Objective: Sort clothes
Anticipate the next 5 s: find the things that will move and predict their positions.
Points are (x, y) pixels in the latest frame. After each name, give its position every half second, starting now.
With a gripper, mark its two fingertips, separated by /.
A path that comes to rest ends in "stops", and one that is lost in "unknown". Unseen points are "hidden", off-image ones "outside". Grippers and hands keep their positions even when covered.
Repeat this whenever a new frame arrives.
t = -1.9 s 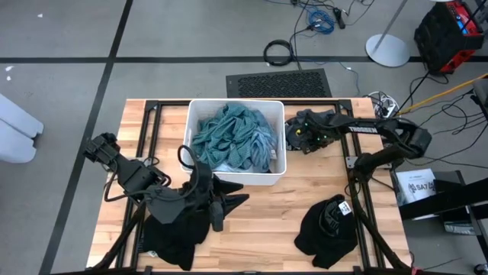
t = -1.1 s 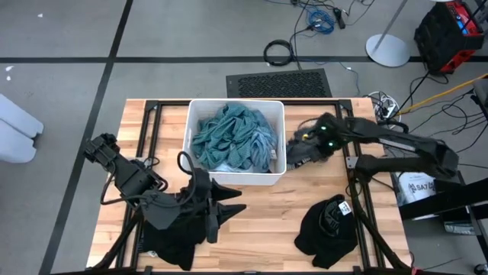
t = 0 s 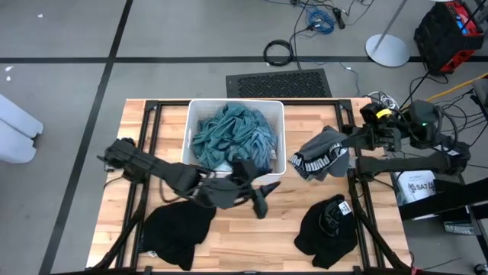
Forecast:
grey Puma boxer briefs: (321, 155) (327, 166) (330, 176) (328, 178) (326, 176) (320, 174) (314, 172) (312, 170) (310, 171) (313, 177) (300, 183)
robot's left gripper: (272, 170)/(280, 183) (286, 162)/(294, 169) (292, 184)/(300, 185) (297, 188)/(304, 188) (295, 188)/(302, 192) (295, 187)/(301, 196) (294, 181)/(301, 191) (298, 185)/(305, 187) (296, 179)/(303, 181) (302, 183)/(303, 183) (298, 183)/(298, 183)
robot's right gripper: (339, 145)/(339, 145) (346, 159)/(346, 159) (351, 167)/(351, 167) (349, 167)/(349, 167) (341, 168)/(341, 168) (337, 164)/(337, 164) (331, 156)/(331, 156) (325, 158)/(325, 158) (326, 160)/(326, 160) (328, 163)/(328, 163) (336, 172)/(328, 169)

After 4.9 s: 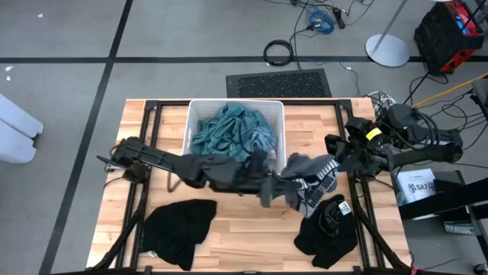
grey Puma boxer briefs: (310, 181) (261, 189) (273, 178) (264, 180) (263, 178) (270, 175) (274, 191) (276, 222) (276, 218) (280, 220) (281, 217)
robot's left gripper: (302, 184)/(302, 184) (280, 159)/(280, 159) (274, 148)/(273, 148) (273, 148)/(273, 148) (272, 149)/(272, 150) (256, 141)/(255, 142) (247, 184)/(247, 184) (258, 228)/(258, 229) (279, 226)/(280, 227) (285, 218)/(286, 219) (287, 214)/(288, 215)
robot's right gripper: (337, 171)/(331, 169) (330, 178)/(320, 172) (311, 190)/(303, 181) (293, 207)/(288, 197) (278, 198)/(278, 198) (320, 179)/(320, 179) (341, 197)/(341, 197) (312, 203)/(312, 203) (292, 208)/(292, 208) (289, 211)/(289, 211) (291, 222)/(290, 220)

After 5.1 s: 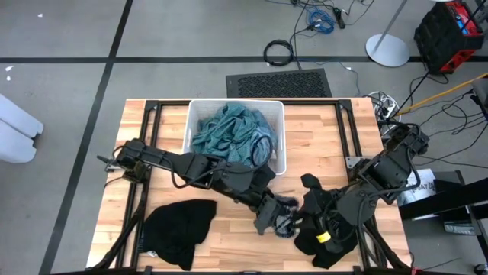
grey Puma boxer briefs: (281, 216) (276, 217) (272, 216) (275, 209) (277, 213) (281, 212) (284, 214) (298, 208) (304, 200) (297, 196) (293, 196)
robot's left gripper: (289, 212)/(289, 212) (290, 211)/(291, 212) (287, 205)/(288, 205) (291, 202)/(291, 203) (293, 198)/(293, 198) (295, 192)/(296, 192) (295, 194)/(295, 194) (292, 199)/(292, 199) (295, 188)/(295, 189) stops
robot's right gripper: (292, 225)/(291, 221) (295, 227)/(292, 214) (319, 224)/(319, 213) (302, 233)/(300, 223) (287, 238)/(286, 228) (275, 231)/(275, 221) (278, 230)/(277, 230) (307, 229)/(307, 229) (310, 193)/(310, 193) (300, 193)/(300, 193) (298, 196)/(297, 193)

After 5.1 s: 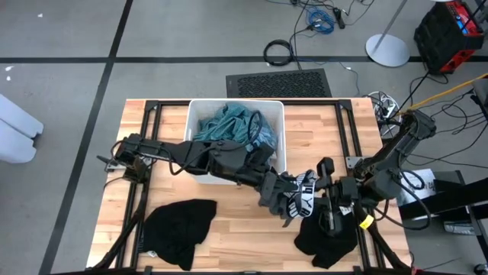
grey Puma boxer briefs: (292, 196) (286, 192) (280, 189) (279, 191) (286, 189) (293, 187) (300, 186) (294, 177) (287, 167) (286, 170) (293, 192)
robot's left gripper: (297, 187)/(297, 188) (297, 188)/(297, 188) (296, 188)/(296, 188) (296, 187)/(297, 188) (294, 183)/(297, 188) (279, 168)/(282, 174) (249, 142)/(251, 148) (214, 147)/(218, 156) (218, 158)/(224, 166) (224, 160)/(230, 169) (247, 171)/(251, 180)
robot's right gripper: (297, 196)/(296, 190) (289, 196)/(288, 182) (284, 192)/(284, 179) (284, 187)/(284, 183) (285, 181)/(285, 181) (290, 187)/(290, 187) (314, 176)/(314, 176) (304, 138)/(304, 138) (298, 146)/(298, 146) (289, 166)/(289, 166) (303, 200)/(303, 200)

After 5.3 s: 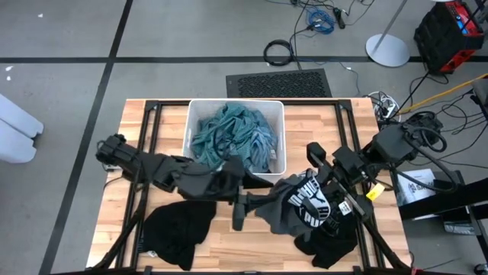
grey Puma boxer briefs: (297, 205) (296, 205) (294, 205) (300, 211) (297, 210) (292, 208) (289, 206) (285, 193) (284, 194) (283, 195) (282, 185)
robot's left gripper: (273, 182)/(276, 196) (290, 202)/(288, 217) (284, 190)/(284, 203) (278, 175)/(275, 187) (284, 185)/(279, 198) (289, 197)/(283, 212) (291, 197)/(282, 218) (294, 196)/(285, 217) (297, 187)/(292, 209) (294, 194)/(294, 195) (289, 183)/(289, 184)
robot's right gripper: (303, 200)/(303, 200) (286, 195)/(286, 195) (297, 206)/(297, 206) (311, 211)/(311, 211) (311, 207)/(311, 207) (296, 195)/(296, 195) (294, 192)/(294, 192) (287, 175)/(287, 175) (281, 167)/(281, 167) (286, 181)/(285, 178) (316, 174)/(310, 164)

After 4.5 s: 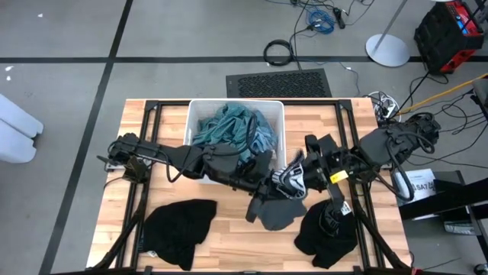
grey Puma boxer briefs: (283, 195) (282, 185) (255, 147) (227, 109) (226, 129) (225, 145) stops
robot's left gripper: (294, 194)/(294, 195) (289, 183)/(289, 184) (258, 116)/(259, 117) (236, 104)/(237, 105) (236, 140)/(236, 141) (237, 148)/(238, 152) (238, 136)/(242, 147) (228, 133)/(232, 144) (250, 173)/(252, 190) (249, 178)/(251, 195) (251, 179)/(254, 196)
robot's right gripper: (286, 181)/(285, 178) (316, 174)/(310, 164) (339, 164)/(329, 154) (333, 167)/(324, 155) (335, 173)/(325, 162) (337, 192)/(327, 179) (336, 194)/(327, 181) (331, 199)/(328, 187) (331, 217)/(338, 210) (323, 217)/(331, 212) (317, 218)/(326, 214)

